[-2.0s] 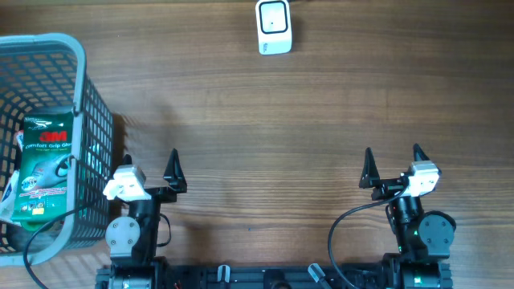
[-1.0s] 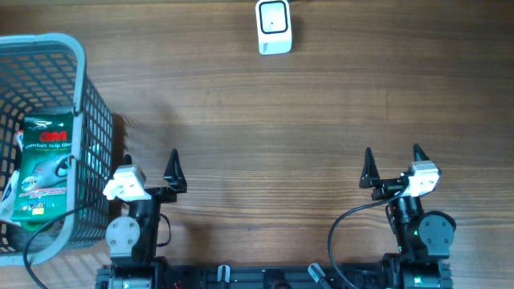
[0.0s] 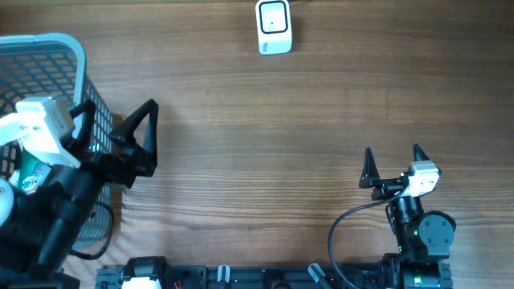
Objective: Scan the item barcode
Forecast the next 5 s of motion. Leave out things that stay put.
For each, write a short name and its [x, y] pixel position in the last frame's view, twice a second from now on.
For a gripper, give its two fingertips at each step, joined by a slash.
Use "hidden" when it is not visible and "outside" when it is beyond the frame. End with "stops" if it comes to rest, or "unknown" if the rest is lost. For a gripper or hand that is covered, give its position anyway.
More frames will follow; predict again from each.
green 3M gloves package: [44, 170] [44, 170] [44, 170] [44, 170] [37, 148] [38, 82] [200, 73] [283, 126] [316, 148] stops
robot's left gripper: [96, 100]/[151, 102] [11, 198]/[6, 138] [23, 217]/[18, 168] [66, 226]/[72, 184] [82, 197]/[82, 197] outside [212, 104]/[212, 104] [288, 144]/[308, 148] [98, 71]/[154, 46] outside [72, 238]/[39, 224]

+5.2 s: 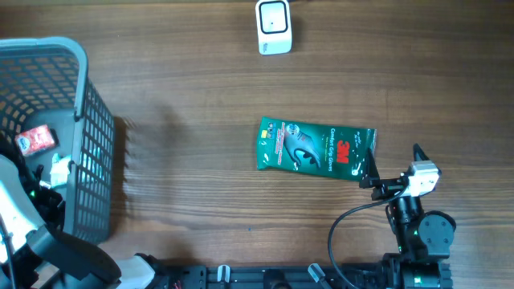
small jar with green lid: hidden hidden hidden [137, 95] [249, 130] [244, 136] stops
light teal packet: [74, 165] [74, 166] [74, 166] [74, 166] [74, 166] [74, 166] [74, 166] [75, 169] [79, 181] [79, 183] [79, 187]
robot's left gripper: [61, 231]/[27, 214] [64, 236]/[39, 216] [28, 220]/[14, 205] [150, 98]/[163, 71] [246, 132]/[261, 120] [201, 105]/[234, 74] [14, 205]/[3, 155] [66, 197]/[75, 161] [70, 187]/[79, 170] [49, 191]/[61, 156] [75, 193]/[80, 171]

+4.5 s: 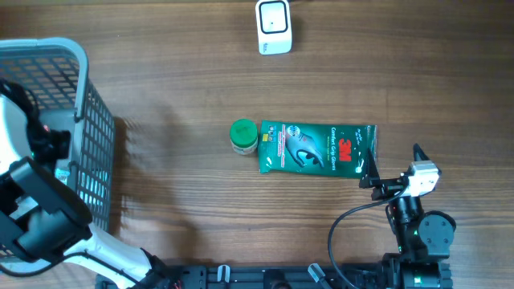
light teal packet: [79, 183] [79, 187] [79, 191] [79, 191] [80, 192] [84, 193] [75, 193] [64, 193] [63, 194] [62, 196] [60, 198]
white and blue pouch: [23, 201] [24, 202] [25, 203] [25, 203] [24, 203] [22, 204] [22, 205] [10, 198] hidden hidden hidden
small red packet: [36, 141] [36, 141] [36, 141] [36, 141] [36, 141] hidden [33, 140] [26, 140] stops
robot's left gripper: [54, 194]/[66, 159] [76, 192]/[80, 171] outside outside/[5, 109] [44, 205]/[55, 160] [74, 201]/[85, 161] [67, 219]/[75, 178] [72, 202]/[76, 161] [39, 195]/[41, 149] [46, 210]/[50, 168] [64, 222]/[75, 184]

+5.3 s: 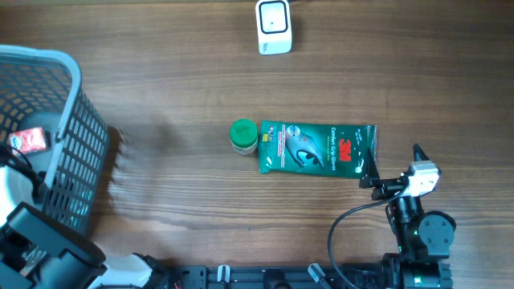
light teal packet: [59, 199] [5, 122] [152, 137] [226, 182] stops
white and blue pouch: hidden [11, 201] hidden [11, 201] [11, 201] hidden [11, 201] [11, 201] [11, 201] [10, 183] [7, 145]
robot's left gripper: [69, 208]/[73, 197] outside [165, 135]/[171, 133] [229, 185]/[237, 183] [189, 115]/[230, 96] outside outside outside [14, 211]/[10, 174] [20, 212]/[18, 199] [20, 153]/[19, 152]

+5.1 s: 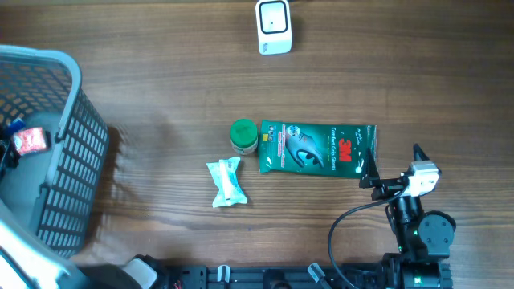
white and blue pouch: [6, 135] [86, 128] [203, 150] [263, 163] [260, 169] [263, 173] stops
robot's left gripper: [7, 131]/[6, 129] [126, 92]/[126, 91] [256, 127]/[257, 127] [267, 157]/[268, 157] [254, 135]/[295, 134] [44, 104]/[77, 57] outside/[7, 109] [15, 150]/[23, 112] [33, 152]/[37, 131] [13, 121]/[13, 119] [182, 121]/[185, 119]

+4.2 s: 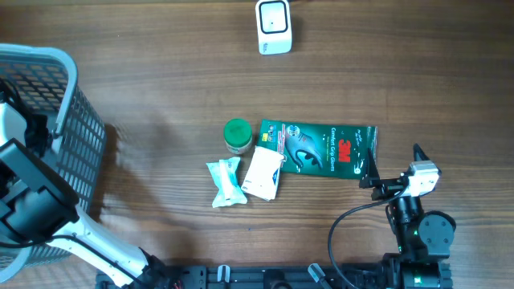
robot's left gripper: [39, 146]/[39, 145] [12, 82]/[12, 80] [196, 141]/[198, 139] [186, 134]/[214, 103] outside outside outside outside outside [58, 200]/[106, 190] [130, 165]/[170, 162]
robot's right gripper: [369, 149]/[413, 145] [369, 149]/[413, 145] [369, 149]/[413, 145] [369, 149]/[413, 145] [369, 149]/[413, 145] [357, 153]/[385, 148] [374, 148]/[351, 160] [363, 142]/[362, 156] [321, 127]/[355, 147] [278, 153]/[315, 168] [257, 164]/[290, 172]

